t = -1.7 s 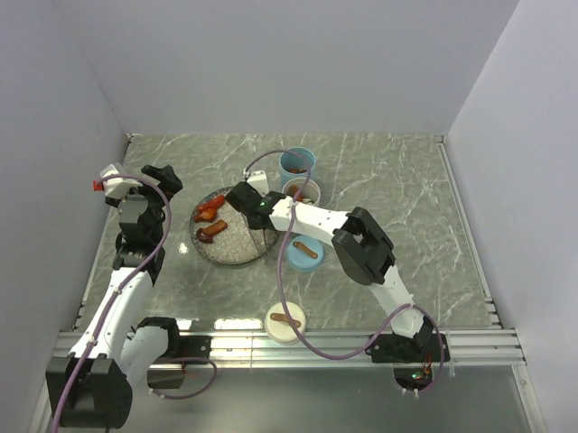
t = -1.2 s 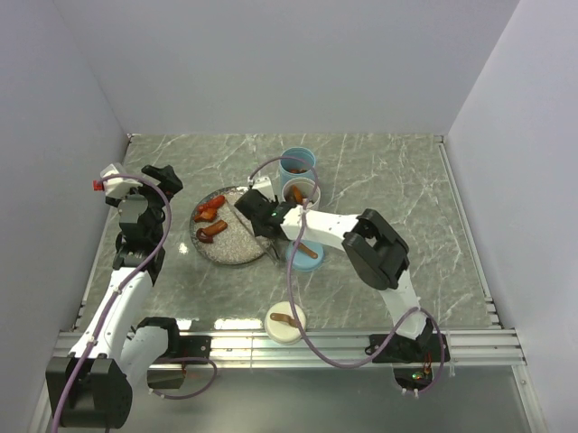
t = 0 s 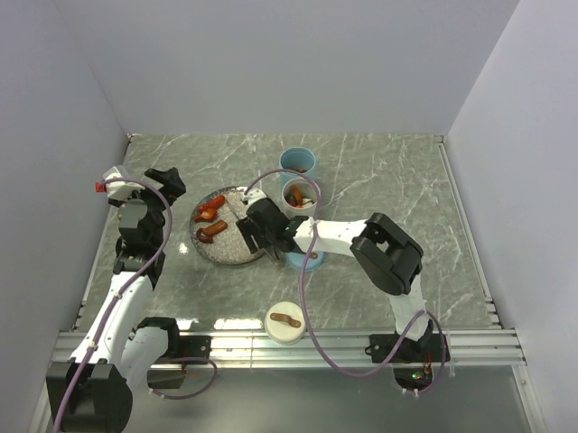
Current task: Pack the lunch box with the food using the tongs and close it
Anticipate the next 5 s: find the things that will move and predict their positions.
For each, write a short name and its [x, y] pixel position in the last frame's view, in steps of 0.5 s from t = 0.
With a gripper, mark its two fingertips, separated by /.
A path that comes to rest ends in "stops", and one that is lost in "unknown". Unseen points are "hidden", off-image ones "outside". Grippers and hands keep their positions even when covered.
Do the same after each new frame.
metal tongs: [256, 231] [257, 225] [258, 218] [253, 228] [248, 237] [245, 231] [243, 222] [246, 226] [247, 229] [246, 229] [243, 225]
robot's right gripper: [249, 243]/[268, 231] [258, 238]/[267, 233] [253, 223]/[262, 216] [239, 245]/[246, 236] [237, 249]/[245, 239] [239, 231]/[247, 221] [236, 232]/[244, 222] [239, 243]/[246, 233] [242, 236]/[250, 227] stops

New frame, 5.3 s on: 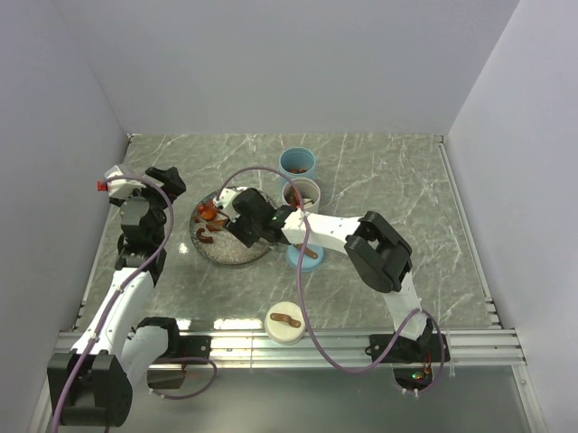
metal tongs: [243, 225] [244, 225] [248, 219] [252, 228] [256, 236] [252, 239] [253, 237] [259, 228] [257, 228] [253, 232] [254, 232]
robot's right gripper: [240, 239]/[248, 228] [244, 236]/[247, 232] [252, 229]/[257, 223] [259, 250]/[267, 239] [253, 247]/[262, 236] [255, 249]/[262, 239] [257, 243]/[261, 238] [258, 225]/[262, 221] [255, 234]/[261, 227] [250, 240]/[257, 229] [254, 242]/[262, 232]

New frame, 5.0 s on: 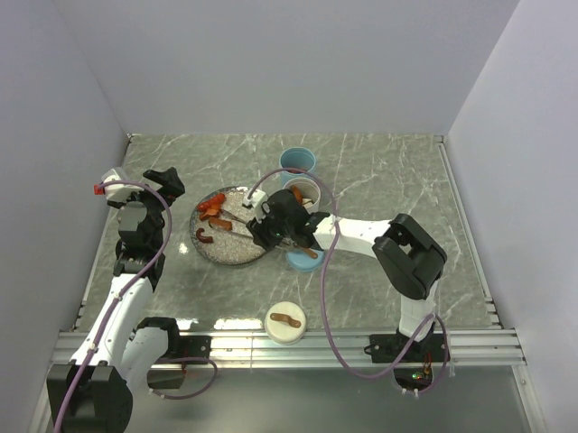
metal tongs: [254, 232] [255, 228] [256, 228] [258, 230] [259, 225] [260, 221] [267, 220] [273, 218] [263, 231] [257, 235] [252, 238]
brown sausage piece: [220, 225] [221, 222] [222, 220] [223, 219] [227, 214] [230, 209] stops
robot's right gripper: [255, 242]/[262, 231] [256, 243]/[260, 238] [254, 229]/[259, 222] [255, 237]/[263, 226] [257, 231]/[265, 219] [262, 229]/[272, 218] [273, 231]/[283, 221] [270, 225]/[282, 216] [255, 224]/[269, 217] [257, 233]/[274, 226] [249, 249]/[266, 242]

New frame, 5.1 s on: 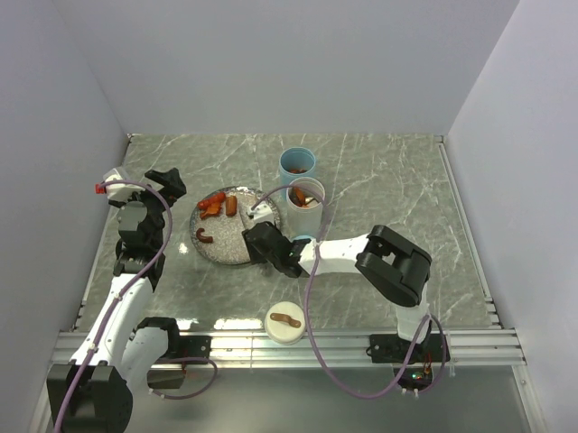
metal tongs: [251, 238] [256, 233] [251, 235] [248, 236] [245, 237] [245, 236] [243, 235] [249, 233] [269, 209] [295, 200] [305, 193]
brown sausage piece: [231, 206] [231, 206] [231, 206] [231, 206] [231, 206] [231, 206] [232, 206] [238, 200] [256, 168] [287, 158] [301, 154]
robot's right gripper: [251, 249]/[265, 243] [259, 236]/[271, 232] [255, 236]/[266, 231] [246, 243]/[258, 239] [241, 246]/[252, 242] [243, 245]/[254, 241] [241, 247]/[251, 243] [250, 236]/[258, 233] [273, 216]/[282, 213] [296, 211]/[305, 210] [305, 207]/[316, 206]

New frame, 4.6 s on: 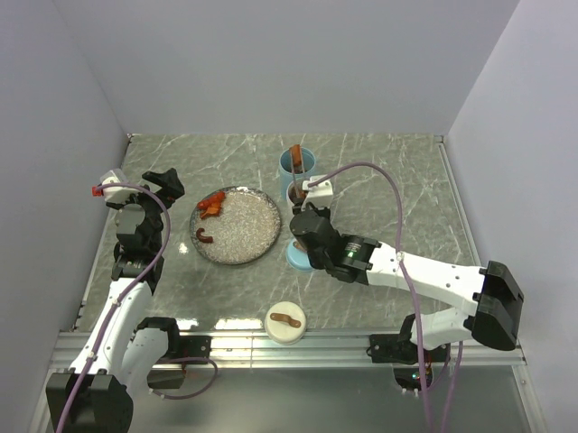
metal tongs: [302, 198] [305, 192] [302, 191] [294, 191] [273, 217] [252, 244] [236, 261] [235, 255] [235, 253] [239, 248] [243, 242]
brown sausage piece: [295, 155] [302, 156] [300, 165] [297, 170] stops
dark red curved octopus tentacle: [203, 237] [203, 237] [203, 237] [203, 237] [203, 237] [203, 237] [203, 237] [203, 237] [204, 235] [207, 228] [210, 221]
robot's right gripper: [300, 209]/[309, 208] [304, 206]/[315, 205] [301, 205]/[314, 203] [289, 205]/[300, 202] [240, 252]/[248, 246] [238, 277]/[245, 270] [238, 272]/[245, 265] [238, 261]/[245, 254] [238, 265]/[245, 257] [238, 263]/[244, 257] [242, 257]/[247, 252]

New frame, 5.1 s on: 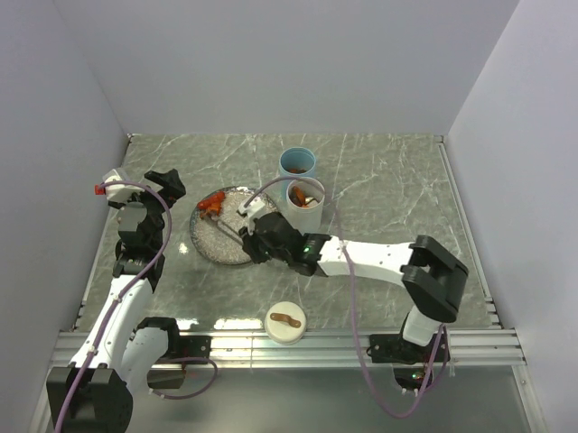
metal tongs: [244, 241] [288, 203] [312, 202] [315, 198] [313, 190] [308, 184] [270, 205] [253, 222] [248, 223] stops
dark red curved octopus tentacle: [210, 219] [266, 166] [298, 164] [305, 164] [304, 167] stops
robot's right gripper: [244, 247]/[250, 243] [289, 205]/[296, 202] [316, 214]/[323, 213] [317, 207]/[324, 206] [312, 196]/[321, 194] [307, 192]/[317, 190] [262, 211]/[269, 206] [253, 230]/[259, 224] [249, 232]/[256, 223] [250, 230]/[258, 220] [254, 235]/[261, 226]

